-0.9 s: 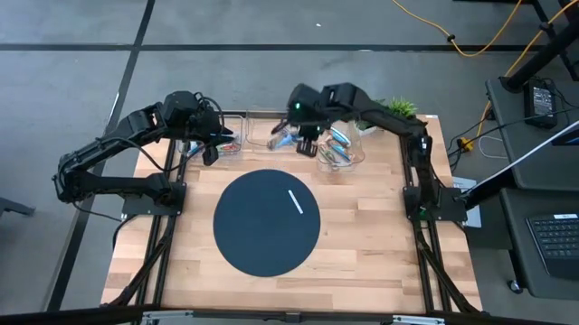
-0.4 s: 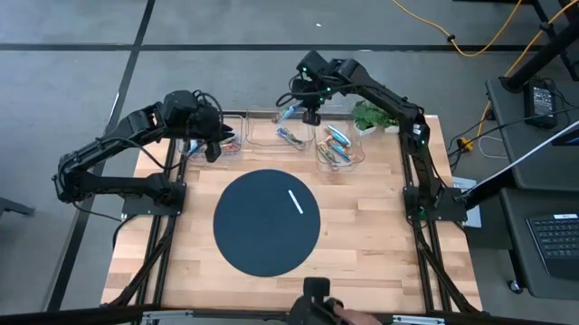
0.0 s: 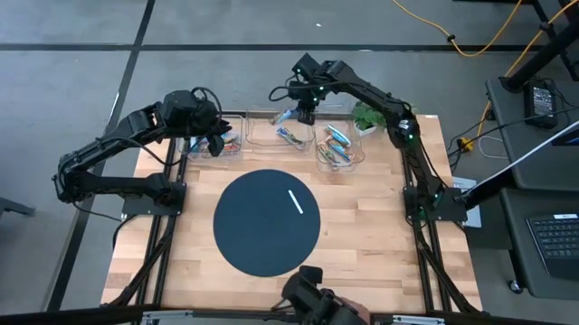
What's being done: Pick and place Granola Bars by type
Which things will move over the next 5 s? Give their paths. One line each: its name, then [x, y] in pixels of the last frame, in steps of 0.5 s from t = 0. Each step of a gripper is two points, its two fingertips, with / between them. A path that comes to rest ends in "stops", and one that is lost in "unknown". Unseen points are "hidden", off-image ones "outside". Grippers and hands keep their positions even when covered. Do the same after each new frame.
blue granola bar: [284, 115] [281, 125] [284, 124] [289, 124] stops
robot's left gripper: [229, 124]/[231, 128] [228, 121]/[230, 124] [233, 125]/[235, 129] [234, 126]/[236, 130] [227, 132]/[228, 136] [194, 154]/[194, 154] [231, 175]/[231, 175] [235, 178]/[235, 178] [228, 165]/[228, 165] [231, 177]/[231, 177] [231, 178]/[231, 178]
robot's right gripper: [299, 110]/[299, 110] [297, 121]/[297, 121] [299, 119]/[299, 119] [297, 120]/[299, 116] [290, 118]/[291, 115] [305, 130]/[305, 130] [327, 157]/[327, 157] [341, 159]/[341, 158] [341, 161]/[341, 160] [341, 161]/[341, 161] [362, 166]/[362, 166]

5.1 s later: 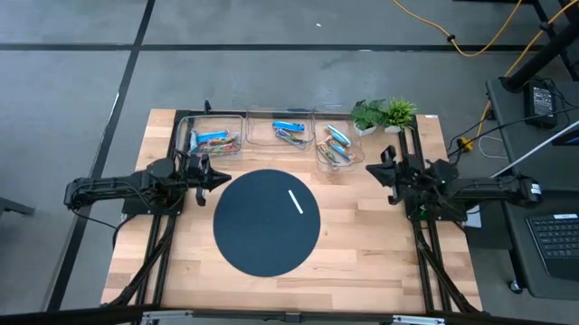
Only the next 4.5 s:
robot's right gripper: [366, 167]/[366, 166] [367, 189]/[367, 189] stops

